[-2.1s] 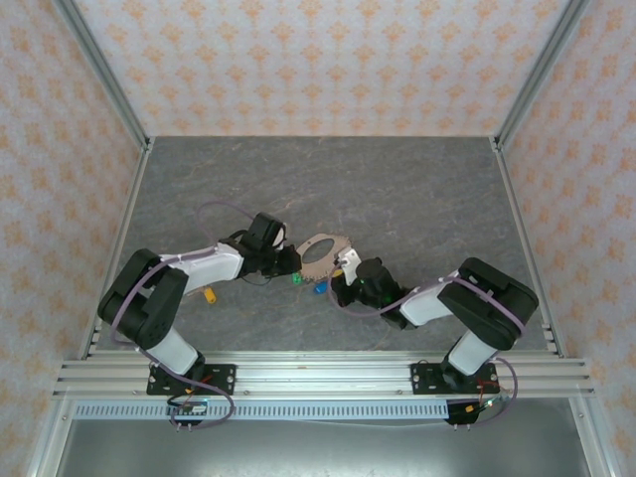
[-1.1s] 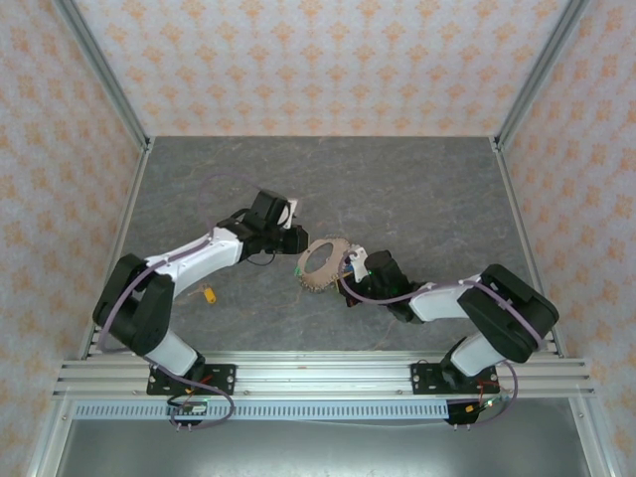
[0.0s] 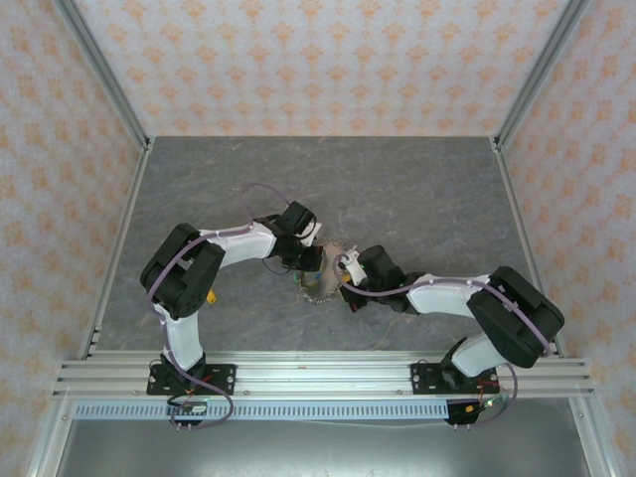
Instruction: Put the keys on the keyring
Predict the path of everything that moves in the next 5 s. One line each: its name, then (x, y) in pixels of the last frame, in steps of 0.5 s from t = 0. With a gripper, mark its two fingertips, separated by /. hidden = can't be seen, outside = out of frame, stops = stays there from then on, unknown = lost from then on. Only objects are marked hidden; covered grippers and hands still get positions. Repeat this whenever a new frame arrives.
metal keyring plate with small rings: (325, 269) (324, 269) (324, 269) (317, 272) (301, 287) (296, 294) (300, 295) stops
key with green tag: (297, 276) (301, 280) (305, 284) hidden (288, 333) (289, 329) (290, 323) stops
key with blue tag: (312, 277) hidden hidden (330, 274) hidden hidden hidden (315, 288) stops
robot's left gripper: (318, 267)/(318, 267) (318, 268)/(319, 268) (313, 249)/(319, 250) (293, 232)/(303, 237) (280, 230)/(290, 236) (292, 245)/(298, 252) (301, 267)/(306, 276) (304, 271)/(308, 281) stops
robot's right gripper: (342, 290)/(342, 290) (341, 279)/(341, 279) (339, 265)/(339, 265) (328, 260)/(328, 260) (320, 292)/(320, 292) (320, 280)/(320, 280) (317, 280)/(317, 280) stops

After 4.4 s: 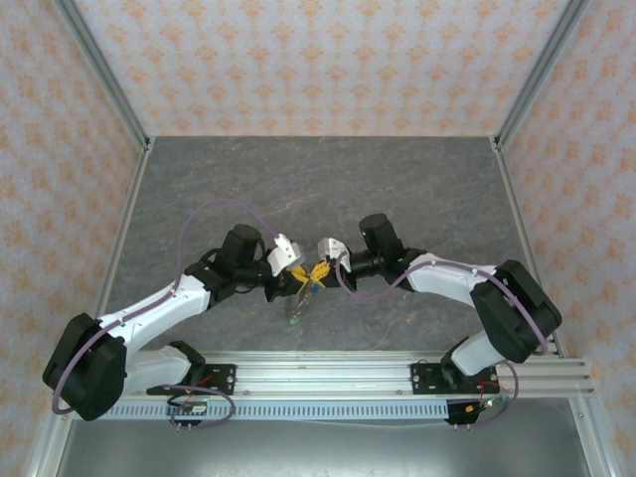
metal keyring plate with small rings: (302, 296) (302, 297) (301, 297) (301, 297) (301, 297) (299, 277) (291, 240) (275, 200) (268, 191) (264, 195) (266, 205)
key with green tag: (293, 321) (294, 321) (296, 321) (296, 321) (297, 320) hidden hidden (298, 202) hidden hidden (280, 224)
key with yellow tag: hidden hidden hidden hidden (208, 294) (208, 294) (208, 294) (208, 294) (226, 293) (254, 291) (305, 279)
robot's left gripper: (305, 274)/(307, 281) (305, 273)/(308, 280) (308, 275)/(310, 279) (310, 277)/(310, 279) (311, 280)/(311, 280) (304, 263)/(304, 263) (285, 218)/(285, 218) (266, 177)/(266, 177) (259, 179)/(259, 179) (255, 177)/(255, 177) (253, 183)/(253, 183)
robot's right gripper: (312, 278)/(312, 278) (313, 279)/(313, 279) (312, 278)/(312, 278) (313, 277)/(313, 277) (313, 278)/(313, 278) (318, 266)/(319, 261) (298, 298)/(298, 293) (233, 302)/(233, 298) (200, 289)/(202, 285) (213, 291)/(214, 289) (314, 281)/(316, 280)

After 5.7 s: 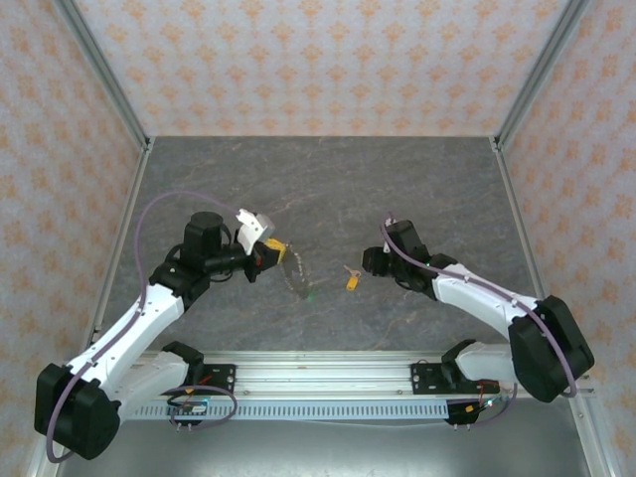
metal keyring plate with small rings: (294, 271) (306, 284) (308, 288) (307, 290) (302, 296) (304, 294) (306, 294) stops
key with green tag: (311, 294) (325, 310) (324, 305) hidden (310, 324) hidden hidden hidden hidden hidden hidden
robot's left gripper: (285, 248)/(285, 248) (296, 265)/(296, 265) (296, 273)/(296, 273) stops
robot's right gripper: (367, 258)/(376, 259) (357, 277)/(362, 276) (358, 277)/(361, 277) (364, 270)/(364, 270) (363, 268)/(364, 268) (360, 267)/(362, 267) stops

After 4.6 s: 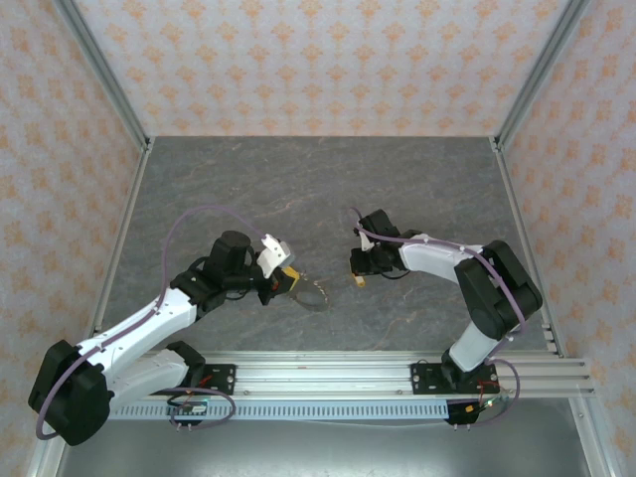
metal keyring plate with small rings: (309, 293) (309, 293) (309, 294) (311, 303) (318, 304) (318, 307) (311, 306) stops
key with green tag: hidden hidden hidden (327, 329) (329, 332) (325, 332) (304, 329) (299, 331) (306, 332) stops
key with yellow tag: (359, 279) (359, 279) (358, 278) (347, 273) (345, 273) (334, 278) (334, 290) (339, 283) (335, 287) (332, 289) (332, 292)
robot's left gripper: (298, 277)/(298, 277) (298, 277)/(298, 277) (298, 277)/(298, 277) (312, 281)/(312, 281) (320, 283)/(320, 283) (322, 285)/(322, 285) (321, 286)/(321, 286) (322, 289)/(322, 289) stops
robot's right gripper: (355, 267)/(357, 266) (355, 267)/(357, 266) (356, 265)/(356, 265) (348, 263)/(348, 263) (343, 269)/(343, 269) (334, 273)/(334, 273) (334, 292)/(334, 292) (339, 278)/(339, 278) (332, 284)/(332, 284) (331, 284)/(331, 284) (329, 289)/(329, 289)

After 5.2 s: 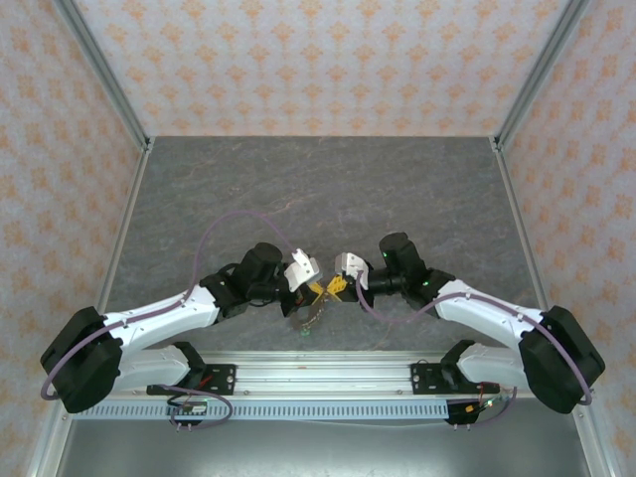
robot's right gripper: (329, 290)/(329, 290) (331, 301)/(331, 301) (339, 293)/(339, 293) (331, 288)/(331, 288) (327, 287)/(327, 287) (328, 288)/(328, 288) (327, 284)/(327, 284) (329, 282)/(329, 282) (330, 282)/(330, 281) (338, 274)/(340, 269) (335, 290)/(335, 283)

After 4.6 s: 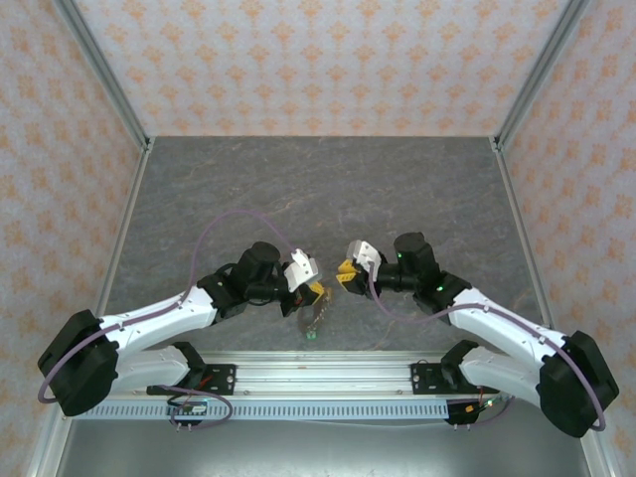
key with green tag: (311, 335) (313, 335) (315, 336) (314, 337) (316, 337) (317, 337) (316, 338) (316, 338) (318, 338) (324, 335) (323, 336)
robot's right gripper: (338, 277)/(340, 270) (334, 291)/(335, 284) (332, 293)/(332, 286) (332, 293)/(333, 285) (332, 291)/(332, 283) (329, 293)/(329, 287) (329, 292)/(329, 284) (328, 294)/(328, 288) (327, 290)/(327, 290) (330, 288)/(330, 288) (331, 286)/(331, 286)

